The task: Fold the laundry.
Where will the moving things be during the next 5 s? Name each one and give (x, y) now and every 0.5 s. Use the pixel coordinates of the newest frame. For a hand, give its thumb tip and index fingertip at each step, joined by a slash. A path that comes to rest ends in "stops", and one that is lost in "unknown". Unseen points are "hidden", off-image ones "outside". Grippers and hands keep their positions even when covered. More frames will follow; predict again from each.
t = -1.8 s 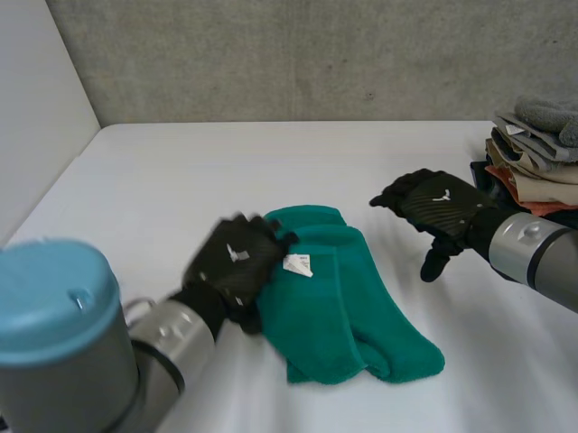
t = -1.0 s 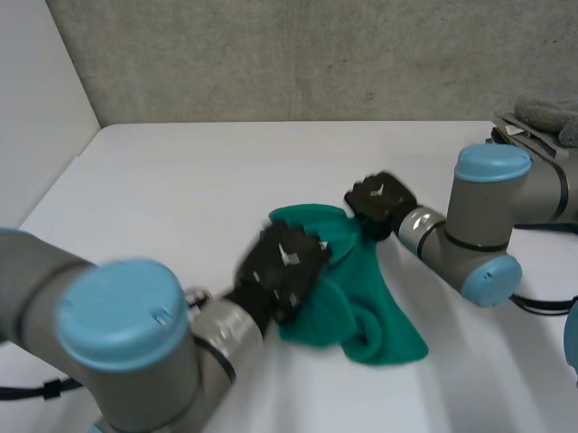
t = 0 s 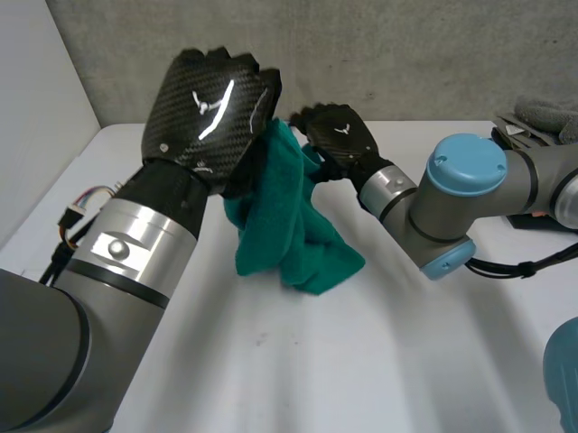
green towel: (289, 216) (266, 194) (269, 179) (309, 247) (310, 257) (282, 235) (334, 235) (352, 203) (368, 168) (388, 161) (387, 193)
left black robot hand: (253, 171)/(269, 126) (246, 104)/(262, 59) (237, 79)/(251, 32) (228, 232)/(243, 194) (207, 244)/(219, 210) (201, 182)/(212, 149) (194, 226)/(202, 194) (188, 108)/(195, 77) (245, 187)/(261, 122) (328, 267)/(341, 217) (341, 281)/(345, 254)
right black robot hand: (316, 177)/(292, 122) (387, 287)/(368, 213) (345, 242)/(347, 207) (341, 228)/(319, 165) (381, 227)/(362, 169) (350, 274)/(348, 248) (474, 179)/(452, 155) (459, 90)/(444, 61) (444, 35)/(433, 18) outside (430, 61)/(422, 50)

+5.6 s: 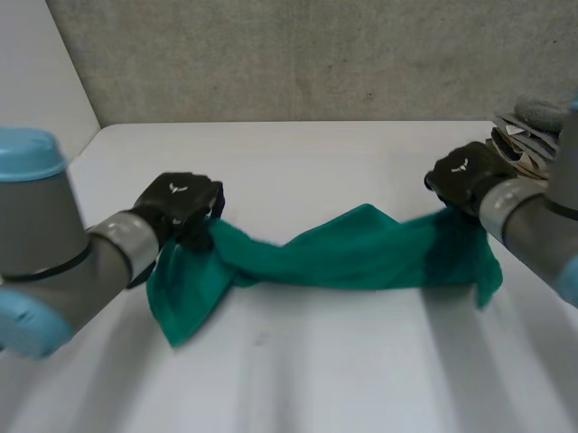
green towel: (325, 260) (316, 41) (303, 248) (301, 246) (298, 244) (334, 207) (334, 36) (322, 105) (310, 173) (298, 242) (298, 240)
left black robot hand: (206, 245)/(217, 219) (197, 90)/(206, 59) (183, 336)/(210, 264) (189, 266)/(210, 213) (191, 233)/(204, 213) (122, 196)/(135, 167) (128, 27)/(138, 5) (141, 116)/(155, 84) (154, 204)/(171, 163) (166, 293)/(188, 242) (165, 289)/(182, 247)
right black robot hand: (461, 216)/(440, 198) (441, 77)/(428, 43) (411, 268)/(397, 233) (416, 259)/(400, 227) (424, 248)/(406, 219) (508, 164)/(479, 137) (501, 11)/(497, 0) (480, 88)/(471, 71) (458, 165)/(446, 143) (436, 242)/(420, 214) (436, 244)/(419, 217)

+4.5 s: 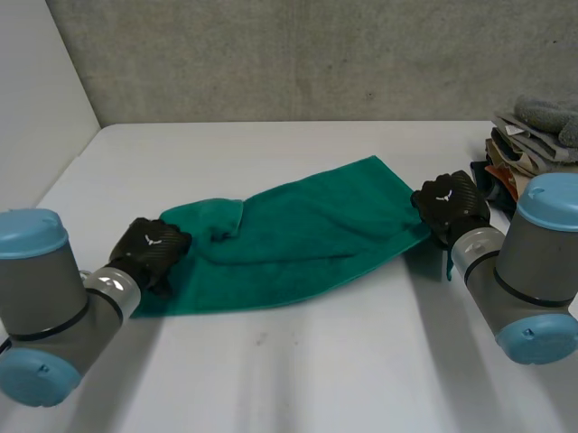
green towel: (298, 242) (298, 240) (301, 237) (316, 226) (339, 253) (309, 116) (308, 174) (312, 235) (315, 282) (314, 263) (316, 260)
left black robot hand: (166, 293)/(188, 242) (165, 289)/(182, 247) (160, 274)/(172, 242) (135, 221)/(145, 200) (150, 212)/(156, 185) (139, 121)/(148, 100) (142, 189)/(150, 170) (124, 276)/(141, 250) (119, 321)/(141, 290) (151, 243)/(165, 206) (150, 223)/(172, 152)
right black robot hand: (436, 242)/(420, 214) (436, 244)/(419, 217) (442, 235)/(424, 209) (471, 180)/(452, 158) (488, 183)/(465, 164) (464, 107)/(449, 80) (451, 208)/(438, 182) (490, 286)/(469, 264) (499, 299)/(471, 278) (459, 220)/(440, 190) (469, 202)/(442, 138)

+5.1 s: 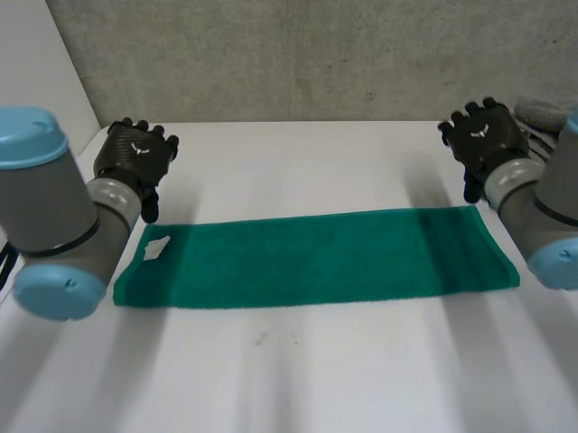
green towel: (316, 259) (326, 260) (322, 264) (312, 271) (308, 276) (289, 269) (287, 275) (285, 282) (279, 281) (273, 278) (365, 221)
left black robot hand: (150, 219)/(173, 141) (180, 257)/(207, 175) (183, 267)/(210, 181) (172, 261)/(197, 171) (181, 260)/(208, 170) (191, 259)/(219, 166) (214, 269)/(238, 181) (237, 279)/(256, 195) (266, 269)/(306, 183) (297, 254)/(364, 164) (289, 238)/(354, 145)
right black robot hand: (471, 198)/(443, 128) (501, 252)/(486, 214) (398, 282)/(385, 256) (268, 294)/(245, 257) (349, 292)/(313, 225) (271, 275)/(255, 245) (305, 278)/(280, 228) (338, 280)/(306, 210) (321, 290)/(294, 231) (291, 302)/(274, 262) outside

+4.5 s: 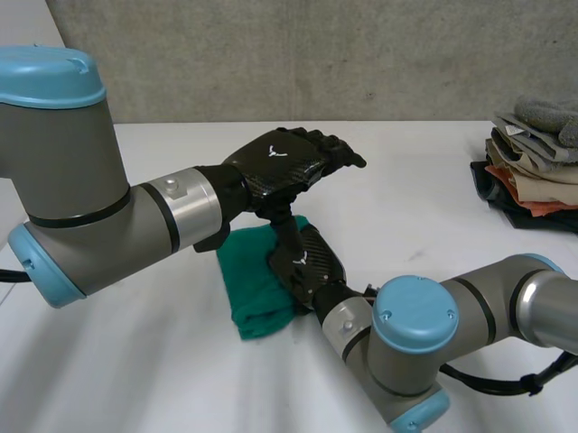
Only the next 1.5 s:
green towel: (273, 278) (365, 221) (457, 164) (549, 106)
left black robot hand: (297, 254)/(364, 164) (289, 238)/(354, 145) (280, 221)/(344, 125) (272, 204)/(333, 106)

